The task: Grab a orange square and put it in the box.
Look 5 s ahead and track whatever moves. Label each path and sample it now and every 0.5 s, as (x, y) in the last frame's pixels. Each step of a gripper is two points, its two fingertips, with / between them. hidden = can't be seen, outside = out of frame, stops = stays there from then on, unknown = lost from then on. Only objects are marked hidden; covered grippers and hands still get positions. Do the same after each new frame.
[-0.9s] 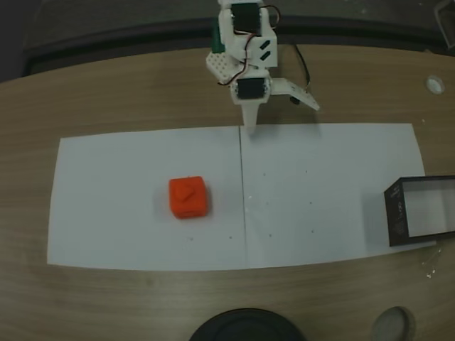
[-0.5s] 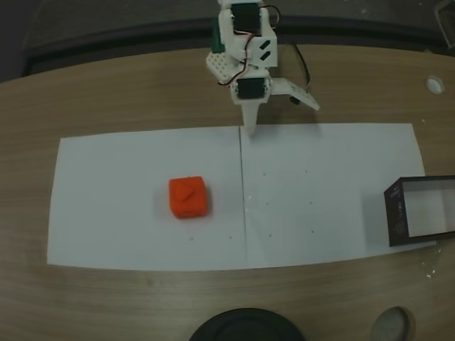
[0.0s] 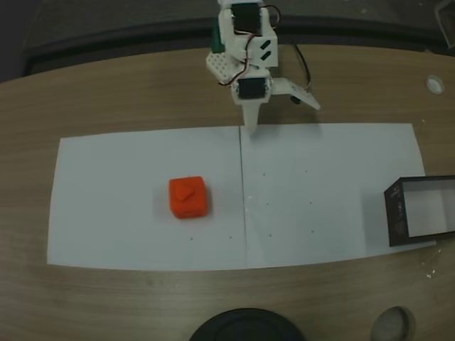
orange cube: (188, 197) (188, 197) (188, 197) (189, 197) (194, 198) (237, 200) (424, 147) (428, 170) (433, 194) (430, 208) (428, 216)
gripper: (255, 145)/(254, 144) (207, 134)/(212, 141) (202, 151)/(211, 147) (198, 205)/(208, 180) (178, 218)/(189, 192) (215, 227)/(218, 208) (445, 167)/(425, 163) outside outside outside/(446, 195) (395, 177)/(394, 176)

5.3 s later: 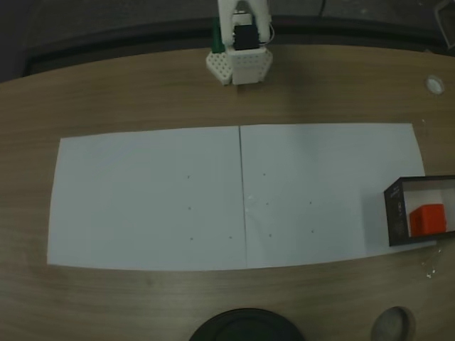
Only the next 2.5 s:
gripper: outside outside outside (239, 127)/(239, 127) (241, 152)/(241, 152) (241, 145)/(241, 145)

